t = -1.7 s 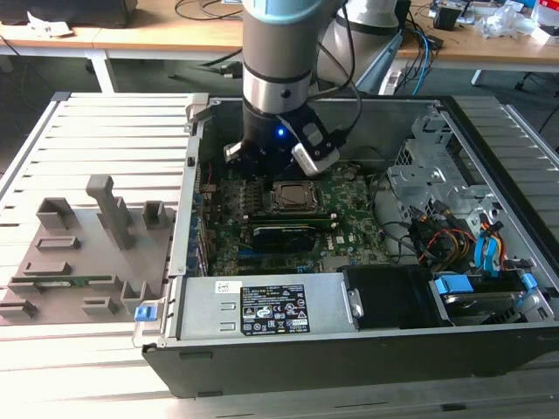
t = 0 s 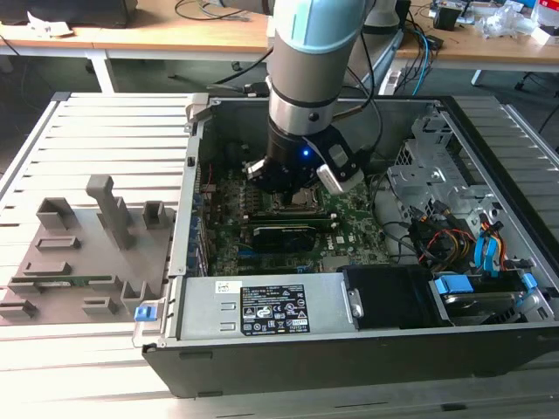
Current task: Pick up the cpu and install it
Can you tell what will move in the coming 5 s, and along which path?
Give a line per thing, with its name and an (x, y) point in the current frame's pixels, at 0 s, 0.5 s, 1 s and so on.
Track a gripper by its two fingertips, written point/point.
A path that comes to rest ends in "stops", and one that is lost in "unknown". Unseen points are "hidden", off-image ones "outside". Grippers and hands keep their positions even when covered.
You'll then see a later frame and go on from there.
gripper: (284, 211)/(283, 211) (276, 215)/(276, 215) (270, 219)/(270, 219) (269, 221)/(269, 221) (268, 220)/(268, 220) (268, 218)/(268, 218) (268, 217)/(268, 217) (276, 217)/(275, 217) (291, 214)/(290, 214) (293, 206)/(292, 206) (294, 195)/(293, 195)

